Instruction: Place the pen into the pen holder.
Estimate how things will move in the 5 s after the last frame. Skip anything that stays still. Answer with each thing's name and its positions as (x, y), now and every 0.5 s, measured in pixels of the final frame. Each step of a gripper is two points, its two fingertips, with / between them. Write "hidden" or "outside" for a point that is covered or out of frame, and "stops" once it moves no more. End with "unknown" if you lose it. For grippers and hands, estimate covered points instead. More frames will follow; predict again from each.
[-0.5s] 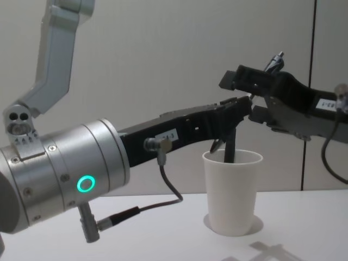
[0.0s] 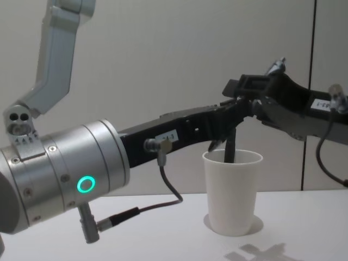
black and silver ballpoint pen: (246, 105) (247, 122) (247, 139) (248, 156) (264, 139) (281, 122) (293, 108) (285, 106) (277, 104) (269, 103) (261, 107)
right gripper: (227, 89)/(251, 108) (229, 90)/(248, 105) (232, 92)/(244, 103) (234, 94)/(241, 101) (255, 85)/(261, 93) (275, 76)/(281, 84) (291, 68)/(295, 77) (284, 67)/(288, 76) (277, 65)/(281, 74) (270, 65)/(274, 73) (261, 68)/(265, 76)

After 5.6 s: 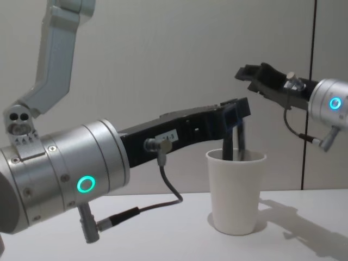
black and silver ballpoint pen: (241, 155) (234, 180) stops
left gripper: (247, 107)/(239, 105) (247, 107)/(239, 105) (247, 107)/(239, 105) (247, 107)/(239, 105) (247, 107)/(239, 105) (252, 106)/(235, 105) (264, 104)/(226, 106) (268, 108)/(211, 111) (229, 129)/(177, 122) (193, 135)/(141, 119) (177, 137)/(126, 117)
right gripper: (238, 74)/(251, 87) (223, 75)/(248, 95) (223, 71)/(251, 92) (232, 61)/(262, 84) (255, 43)/(285, 70) (264, 35)/(294, 64) (268, 33)/(298, 61) (269, 38)/(300, 66) (277, 75)/(312, 91) (289, 112)/(332, 115) (295, 132)/(343, 128)

